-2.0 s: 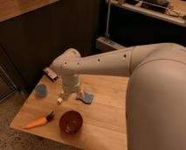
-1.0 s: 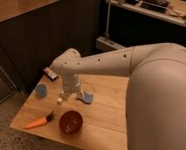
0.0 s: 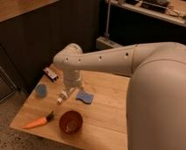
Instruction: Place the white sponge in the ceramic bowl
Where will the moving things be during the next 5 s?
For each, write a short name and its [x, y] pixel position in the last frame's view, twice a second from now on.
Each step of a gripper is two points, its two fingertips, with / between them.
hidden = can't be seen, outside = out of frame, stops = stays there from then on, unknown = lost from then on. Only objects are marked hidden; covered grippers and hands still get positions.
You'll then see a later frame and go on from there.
robot's right gripper: [65, 93]/[83, 91] [71, 85]/[88, 80] [74, 86]/[88, 78] [74, 86]/[87, 78] [72, 92]/[84, 82] [74, 93]/[85, 84] [74, 97]/[83, 87] [77, 99]/[84, 88] [76, 100]/[83, 89] [77, 100]/[84, 89] [78, 101]/[84, 90]

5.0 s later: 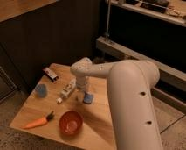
blue sponge: [85, 97] [85, 97] [85, 97] [84, 98] [84, 96] [83, 92] [83, 99] stops
robot's right gripper: [78, 101]/[84, 90] [79, 102]/[85, 91] [79, 101]/[85, 91] [80, 100]/[84, 93] [79, 100]/[85, 91] [77, 96]/[84, 86] [76, 96]/[84, 86] [74, 100]/[83, 86] [75, 103]/[84, 89] [76, 105]/[83, 91] [76, 106]/[82, 93]

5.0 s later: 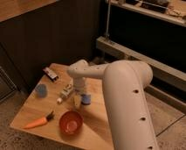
blue sponge: [83, 99] [82, 100] [81, 101] [81, 101] [81, 102] [81, 102] [81, 97] [82, 94] [83, 93] [80, 97] [77, 102]
robot's right gripper: [76, 106]/[82, 93] [76, 105]/[82, 95] [76, 104]/[82, 95] [78, 103]/[81, 96] [78, 102]/[81, 97] [78, 100]/[80, 97] [79, 95]/[81, 92] [80, 91]/[83, 88] [81, 90]/[83, 88] [79, 93]/[81, 90] [75, 98]/[77, 95]

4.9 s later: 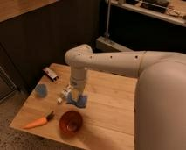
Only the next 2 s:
blue sponge: [77, 101] [75, 106] [76, 112] [77, 117] [77, 118]
robot's right gripper: [76, 97]/[78, 94] [73, 103]/[76, 99] [75, 109]/[77, 105] [75, 113]/[77, 109] [75, 114]/[77, 110]

